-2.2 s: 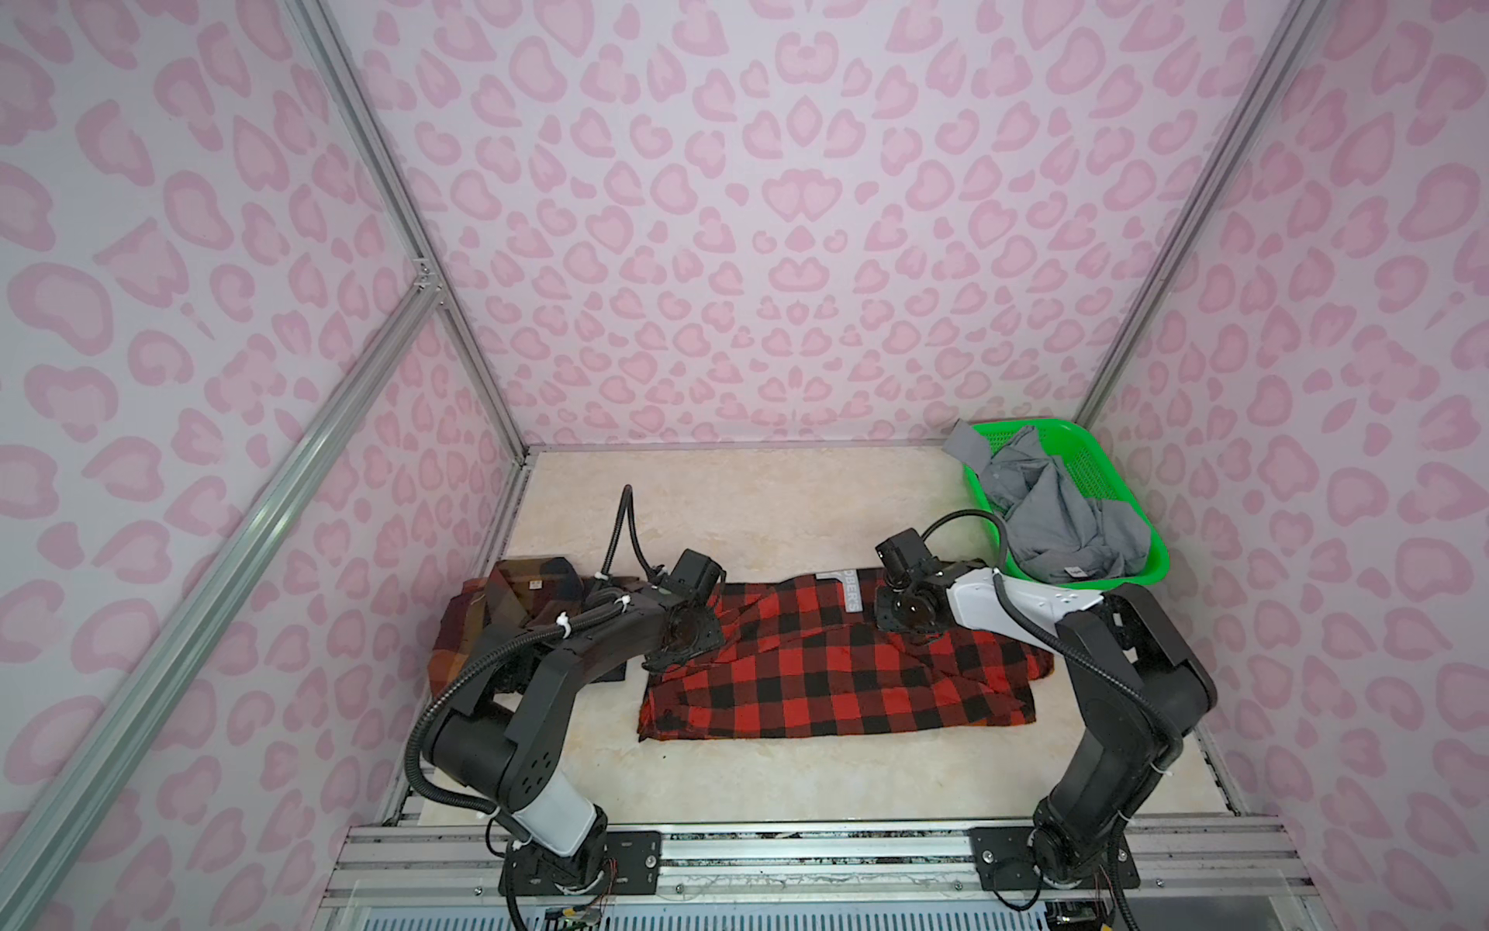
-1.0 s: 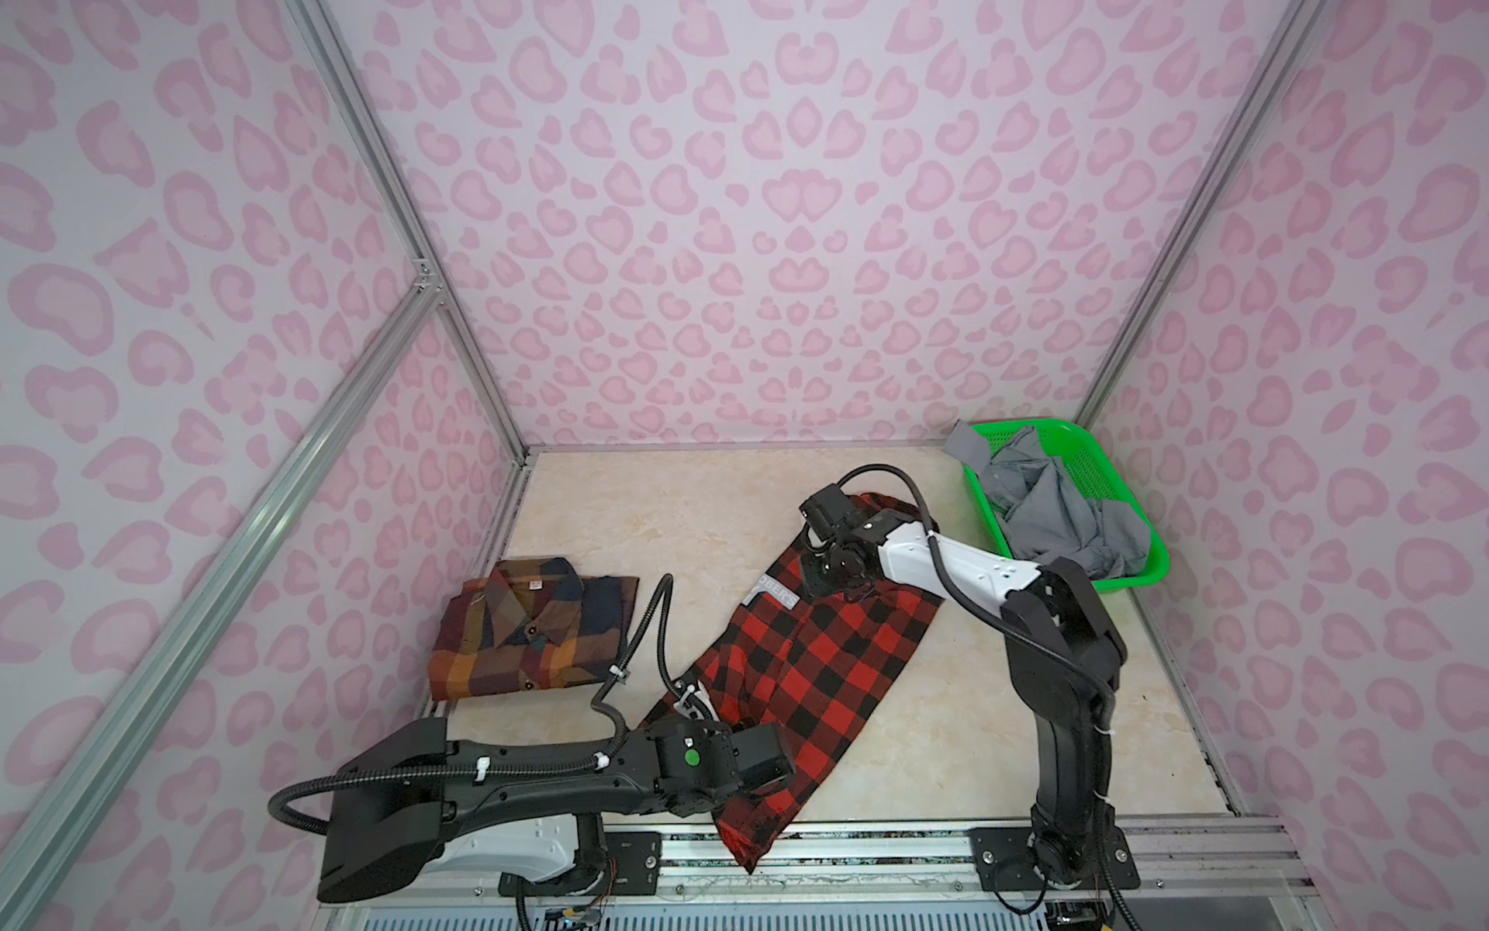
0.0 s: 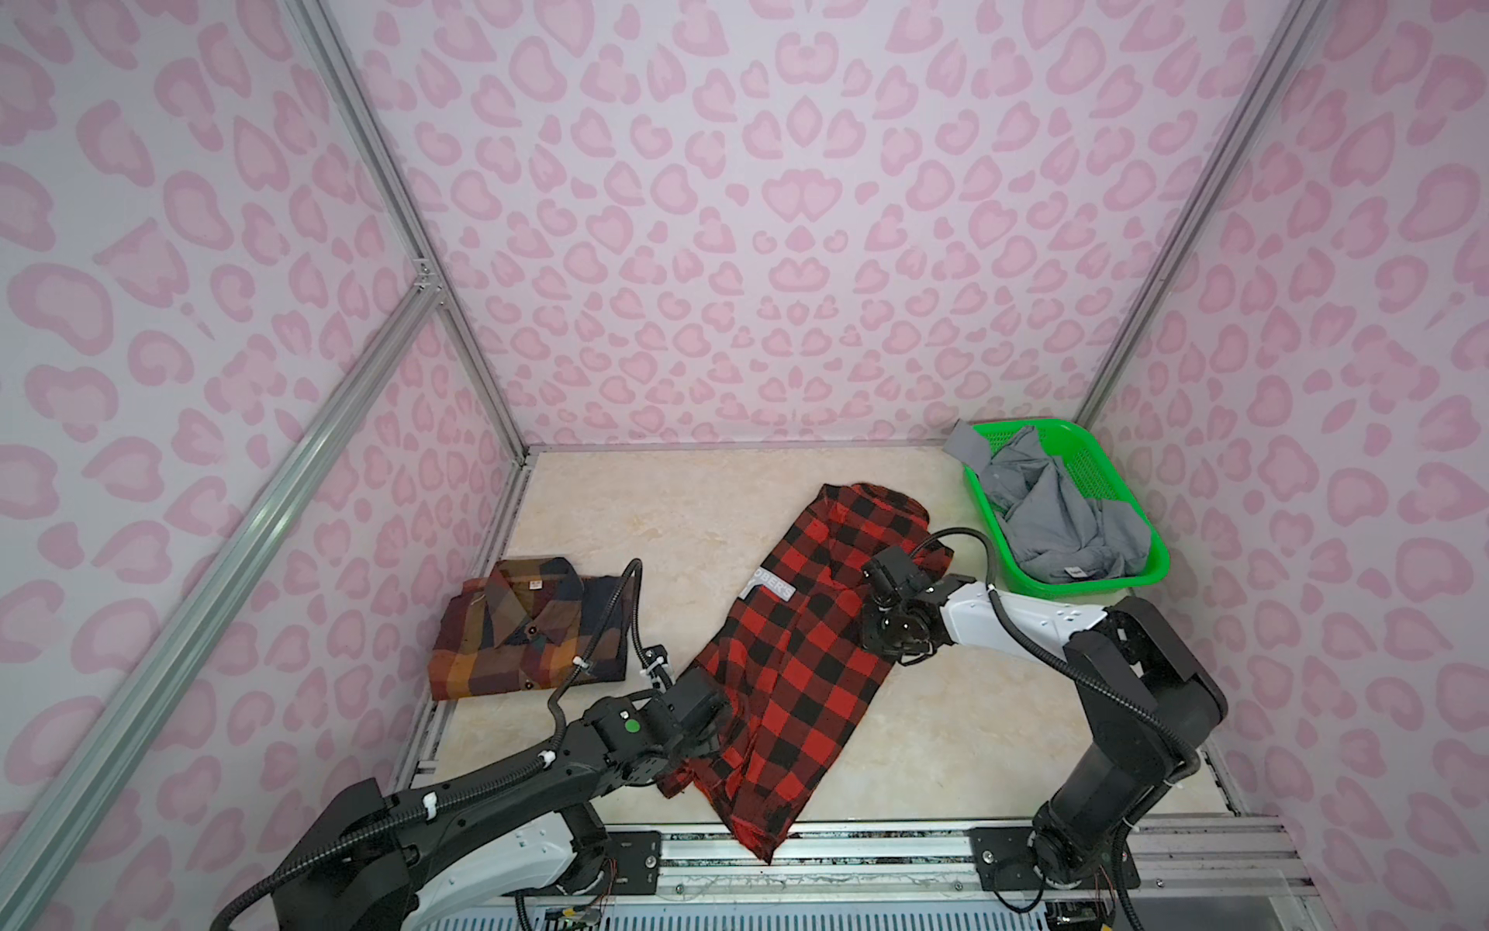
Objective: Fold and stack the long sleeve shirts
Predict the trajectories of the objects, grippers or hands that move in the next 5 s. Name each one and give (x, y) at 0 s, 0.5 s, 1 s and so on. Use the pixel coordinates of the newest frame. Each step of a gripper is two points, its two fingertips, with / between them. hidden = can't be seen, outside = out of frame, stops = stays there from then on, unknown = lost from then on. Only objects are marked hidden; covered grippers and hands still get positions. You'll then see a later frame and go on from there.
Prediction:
robot's left gripper: (658, 733)/(706, 720) (713, 765)/(757, 750) (711, 763)/(753, 741) (658, 745)/(694, 723) (660, 743)/(703, 723) (658, 748)/(699, 727) (672, 748)/(713, 728) (680, 758)/(720, 737) (676, 675)/(717, 653) (727, 508)/(765, 499) (730, 479)/(764, 473)
robot's right gripper: (863, 639)/(887, 641) (851, 579)/(873, 581) (844, 591)/(867, 588) (782, 712)/(805, 699) (758, 748)/(779, 733) (768, 740)/(772, 738) (787, 748)/(792, 744) (838, 714)/(864, 705) (850, 668)/(872, 667) (803, 620)/(826, 619) (774, 642)/(796, 637)

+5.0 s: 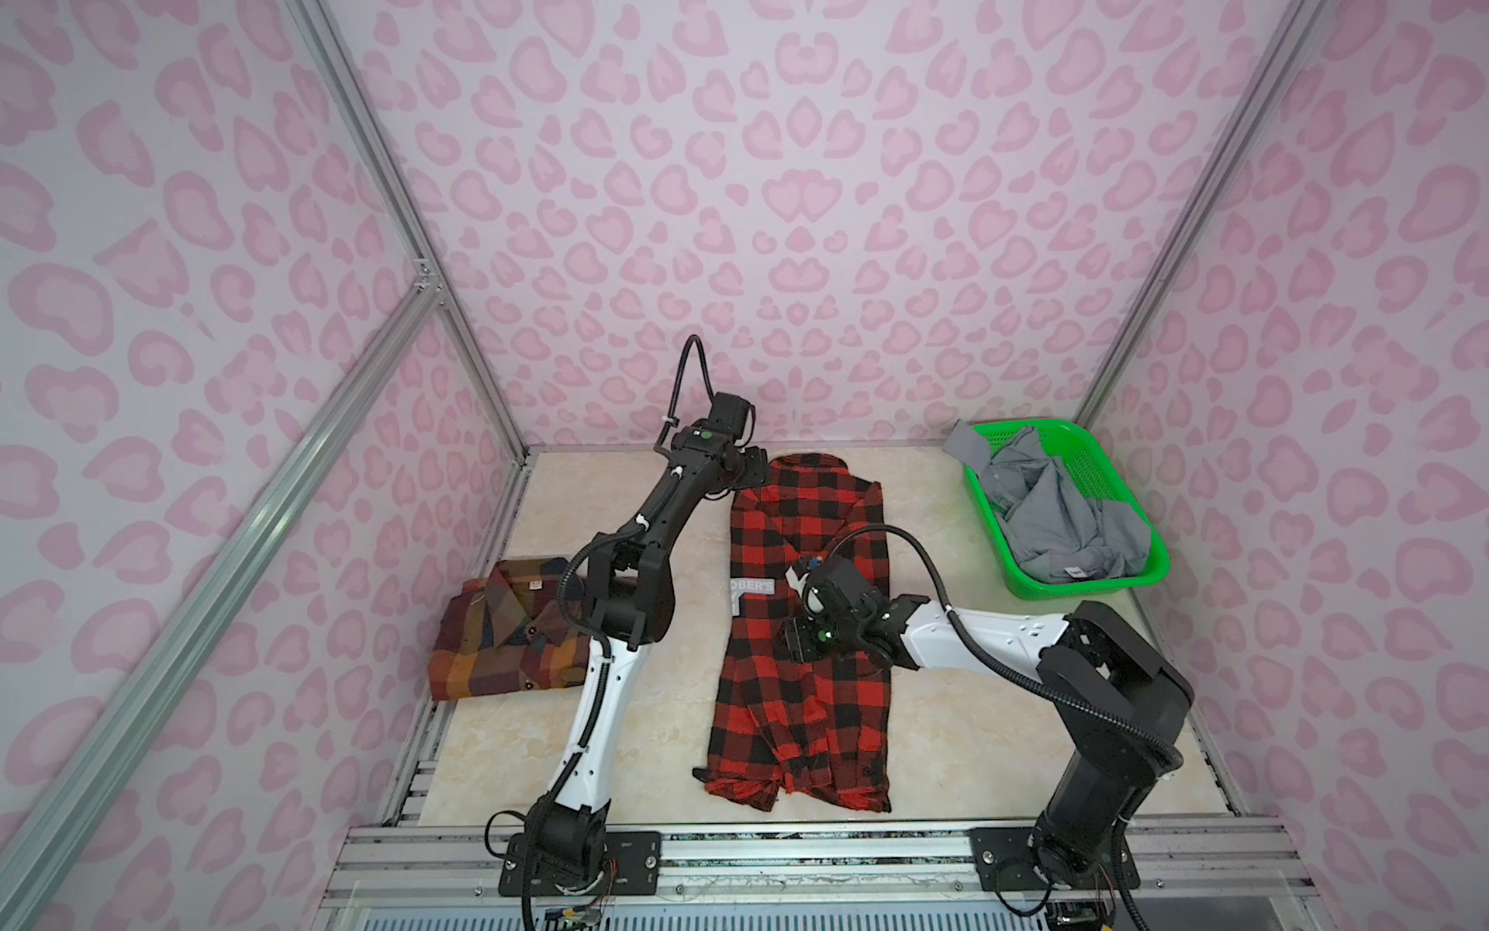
red and black plaid shirt: (805, 635) (805, 635) (803, 635) (802, 653) (800, 670) stops
robot's left gripper: (730, 479)/(764, 473) (733, 495)/(757, 491) (738, 503)/(739, 503) (711, 537)/(718, 535) (719, 517)/(731, 513) (701, 542)/(720, 536) (728, 518)/(728, 518) (758, 521)/(758, 520) (732, 521)/(748, 512) (705, 498)/(734, 482) (707, 563)/(744, 545)
robot's right gripper: (774, 642)/(796, 637) (756, 669)/(777, 661) (751, 735)/(769, 722) (765, 782)/(781, 768) (784, 688)/(804, 678) (806, 675)/(827, 666) (808, 700)/(828, 692) (798, 719)/(818, 709) (792, 742)/(811, 731) (791, 734)/(811, 723) (839, 697)/(864, 691)

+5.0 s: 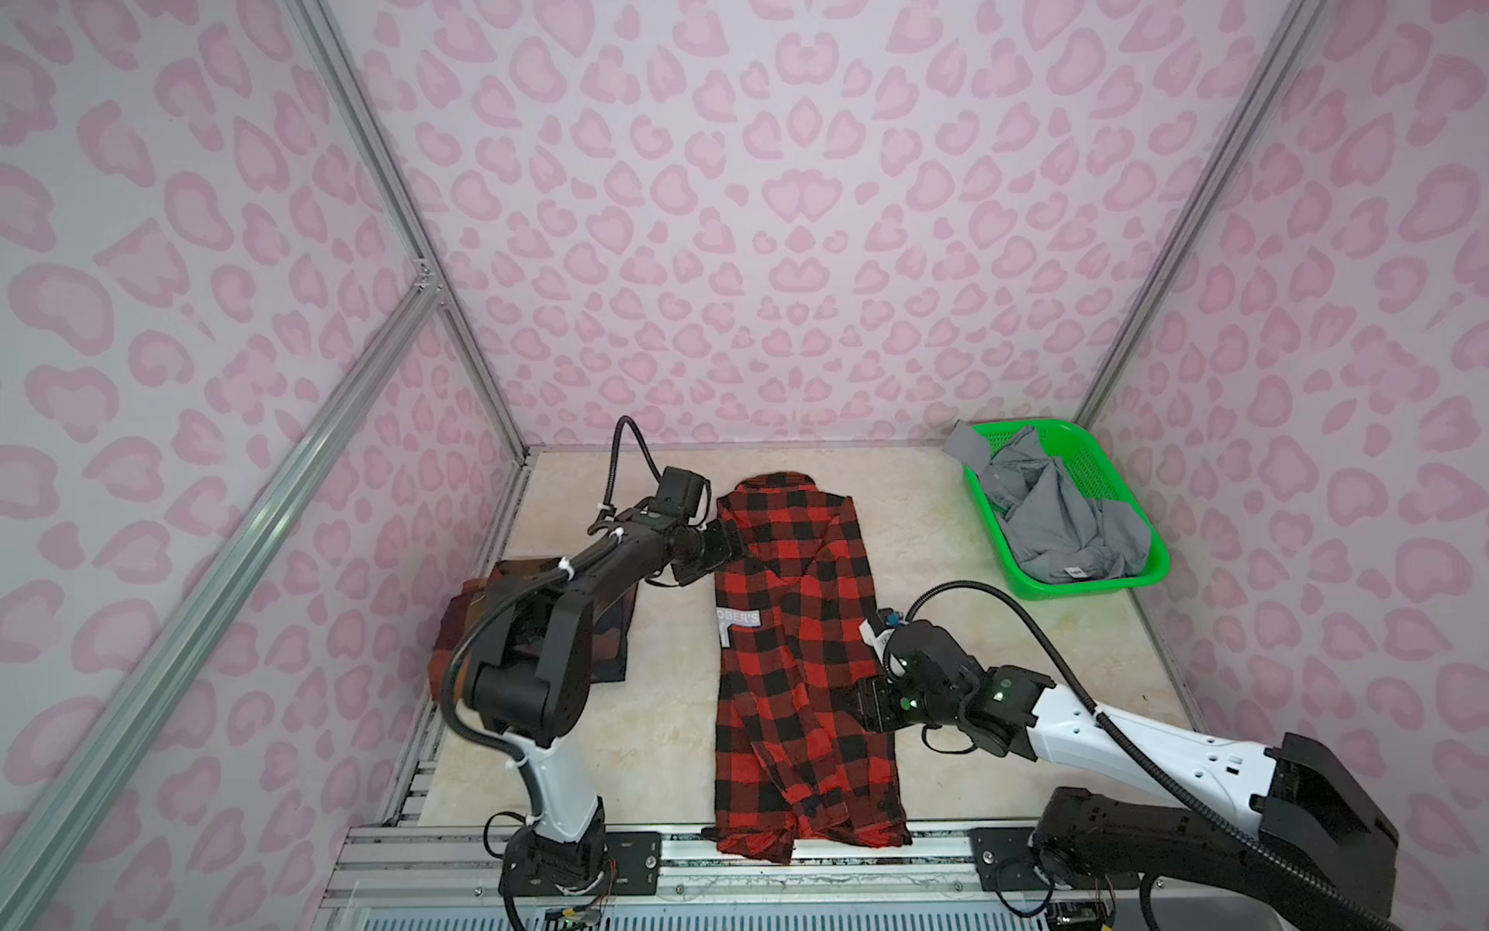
red and black plaid shirt: (803, 670) (803, 670) (803, 670) (803, 670) (803, 670) (803, 670) (803, 670) (803, 670) (794, 672) (781, 665) (777, 647)
robot's left gripper: (708, 566)/(746, 547) (701, 641)/(745, 629) (704, 773)/(750, 763) (716, 796)/(764, 785) (749, 792)/(794, 782) (755, 792)/(791, 783) (739, 785)/(789, 780) (749, 778)/(778, 776) (749, 788)/(750, 788) (736, 775)/(738, 775) (730, 729)/(732, 728)
robot's right gripper: (841, 701)/(866, 695) (873, 751)/(903, 751) (890, 802)/(919, 808) (877, 796)/(905, 803) (858, 792)/(881, 797) (866, 795)/(879, 798) (867, 796)/(880, 798) (875, 801)/(880, 802) (866, 797)/(868, 798) (842, 771)/(844, 771) (833, 735)/(835, 735)

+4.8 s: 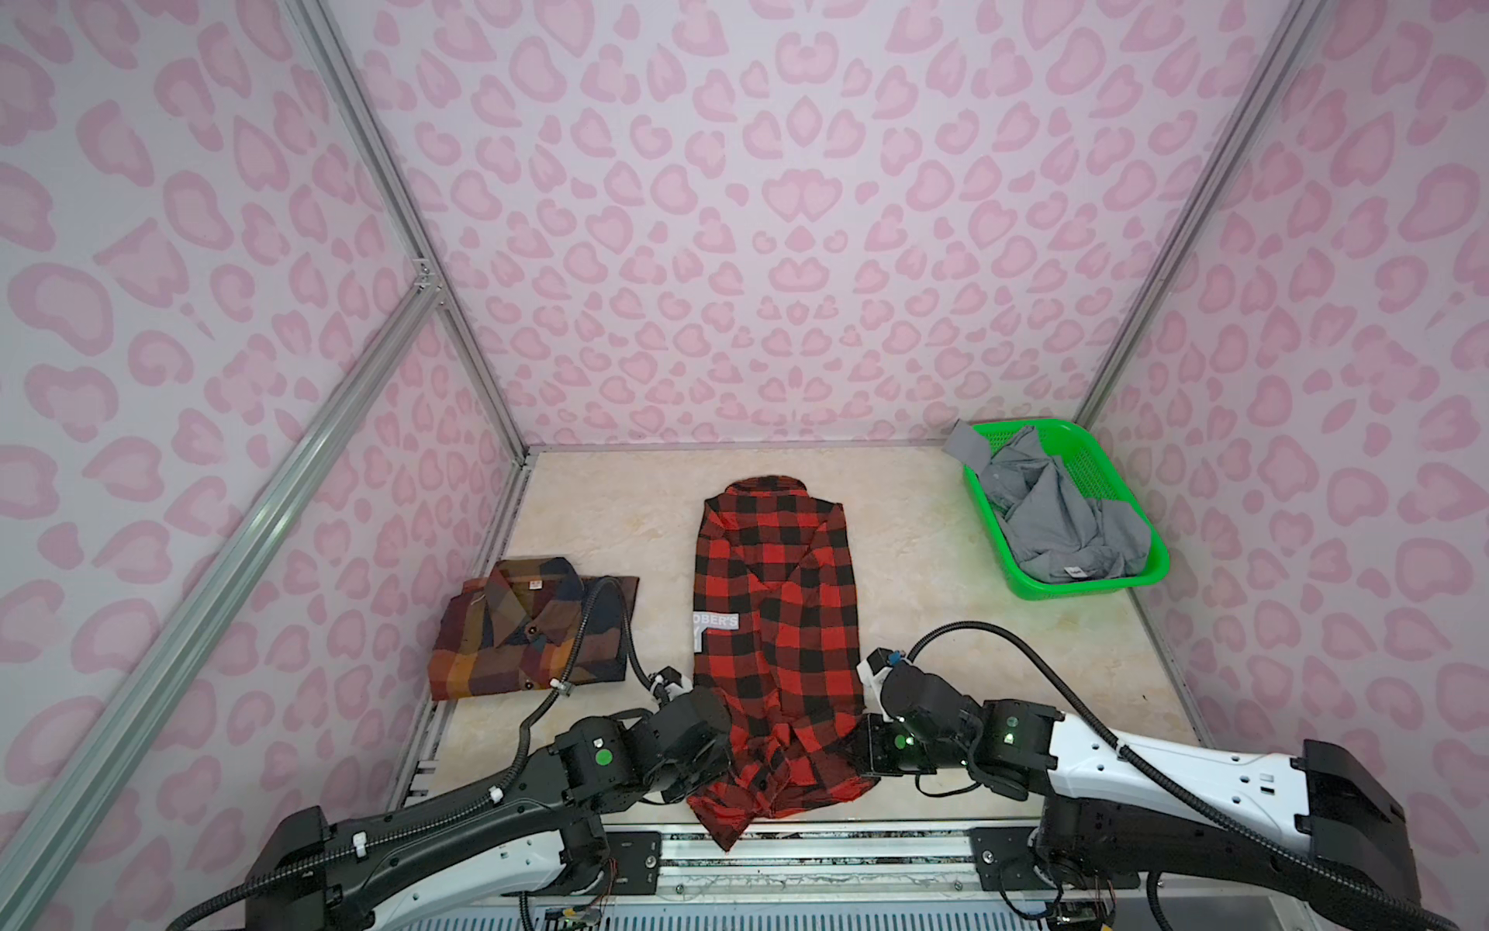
red and black plaid shirt: (777, 654) (776, 640) (775, 626) (774, 614) stops
robot's left gripper: (728, 753)/(730, 752) (734, 718)/(736, 716) (731, 696)/(733, 695) (728, 685)/(729, 683) (722, 676)/(725, 672) (719, 661)/(725, 654) (708, 670)/(728, 647) (683, 680)/(721, 640) (658, 739)/(699, 698) (681, 741)/(719, 705) (707, 705)/(722, 691)
robot's right gripper: (839, 749)/(841, 750) (831, 721)/(833, 722) (832, 697)/(834, 698) (832, 681)/(833, 682) (828, 675)/(829, 676) (826, 661)/(828, 661) (829, 663)/(837, 666) (837, 665)/(857, 670) (816, 709)/(839, 709) (800, 711)/(823, 711) (804, 703)/(827, 702)

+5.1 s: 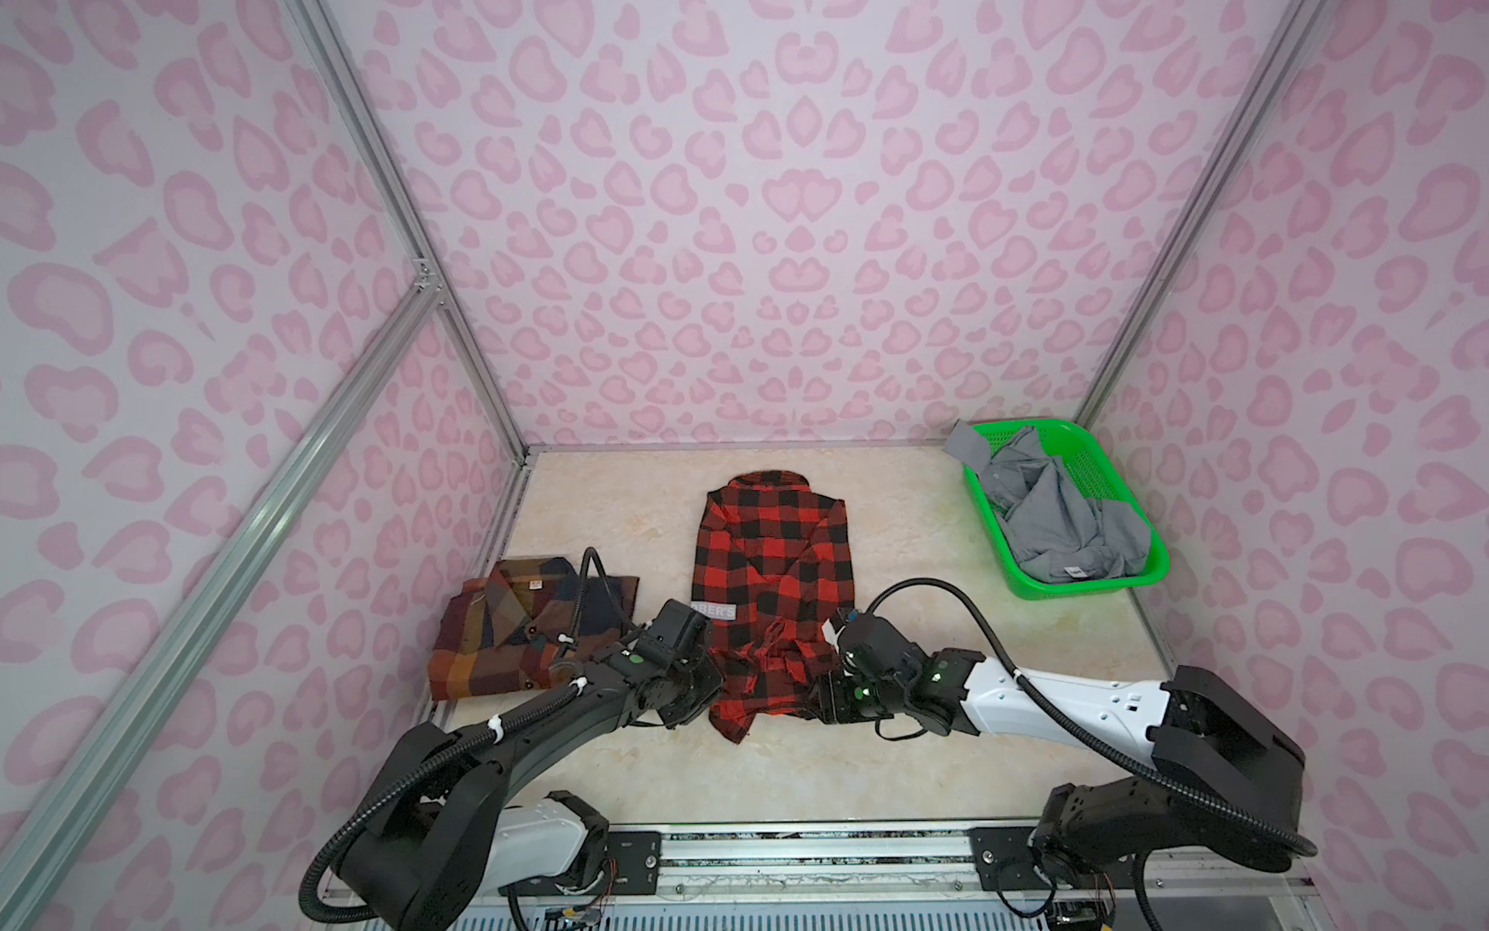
robot's left gripper: (711, 698)/(720, 689) (732, 658)/(734, 656) (745, 623)/(746, 621) (742, 614)/(743, 612) (739, 618)/(740, 616) (732, 621)/(737, 614) (718, 620)/(738, 596) (719, 614)/(740, 591) (707, 605)/(734, 583) (703, 615)/(731, 595) (700, 614)/(729, 596)
robot's right gripper: (804, 703)/(827, 701) (805, 699)/(823, 697) (801, 715)/(817, 708) (799, 733)/(815, 723) (790, 694)/(808, 686) (786, 643)/(804, 636) (781, 607)/(799, 601) (808, 647)/(825, 642) (799, 626)/(817, 621) (788, 586)/(807, 583) (799, 608)/(814, 607)

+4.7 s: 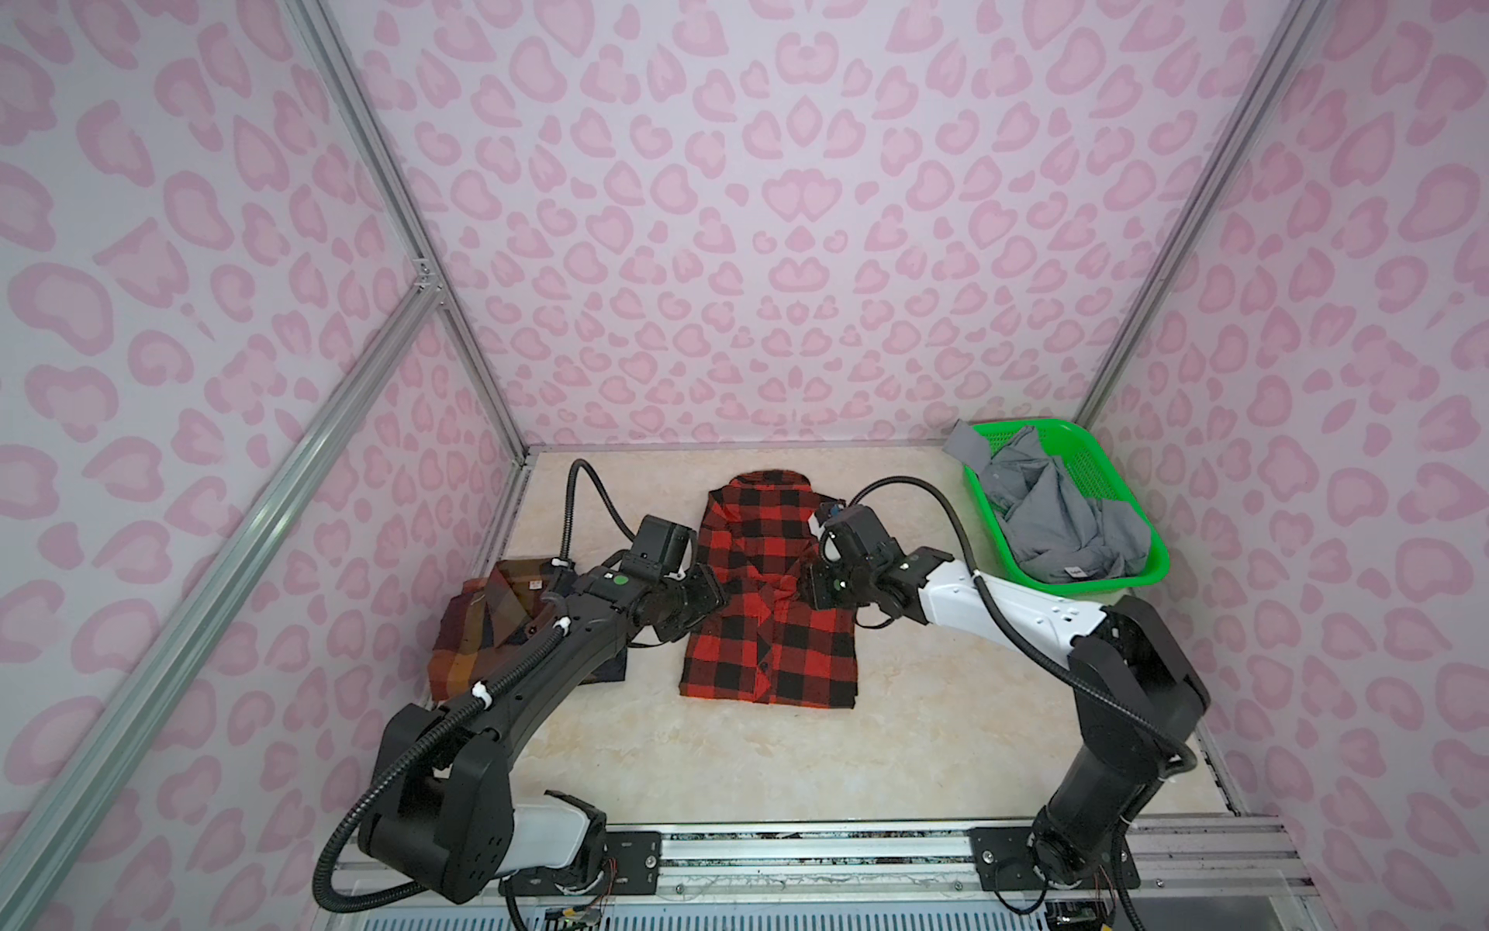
red and black plaid shirt: (772, 594) (772, 594) (772, 594) (772, 594) (769, 609) (768, 612) (768, 612) (770, 612) (778, 641) (786, 684) (791, 710)
robot's left gripper: (701, 615)/(729, 596) (701, 611)/(730, 593) (702, 603)/(732, 589) (706, 616)/(735, 603) (697, 625)/(733, 607) (659, 645)/(710, 615) (692, 712)/(744, 682) (709, 721)/(760, 692) (703, 696)/(756, 673) (705, 647)/(760, 633) (694, 664)/(749, 652)
robot's right gripper: (798, 586)/(817, 583) (783, 600)/(796, 599) (790, 584)/(805, 582) (823, 601)/(834, 602) (814, 628)/(828, 626) (796, 684)/(825, 662) (826, 556)/(841, 552) (823, 542)/(835, 539) (889, 621)/(902, 622) (879, 724)/(904, 725) (895, 754)/(924, 744)

